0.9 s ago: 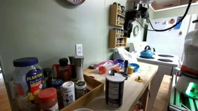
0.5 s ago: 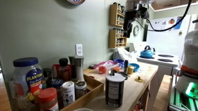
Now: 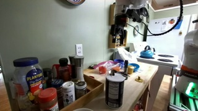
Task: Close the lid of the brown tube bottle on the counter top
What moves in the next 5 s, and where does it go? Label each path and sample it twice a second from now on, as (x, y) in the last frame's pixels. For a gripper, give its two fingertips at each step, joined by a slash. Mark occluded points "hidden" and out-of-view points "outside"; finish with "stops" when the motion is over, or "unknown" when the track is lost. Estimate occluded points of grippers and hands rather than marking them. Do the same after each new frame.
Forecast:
gripper: (121, 45)/(114, 43) (116, 53)/(105, 52) (114, 55)/(101, 54) (113, 60)/(103, 60) (111, 65)/(109, 65) (113, 67)/(112, 67) (112, 69)/(112, 69) (111, 70)/(111, 70) (112, 70)/(111, 70) (112, 71)/(112, 71) (113, 73)/(113, 73)

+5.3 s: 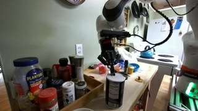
gripper: (113, 73)/(113, 73) (111, 74)/(111, 74) (111, 74)/(111, 74) (114, 69)/(113, 69) (114, 71)/(114, 71) (113, 72)/(113, 72) (113, 74)/(113, 74) (113, 74)/(113, 74) (113, 74)/(113, 74) (113, 74)/(113, 74) (116, 67)/(107, 68)

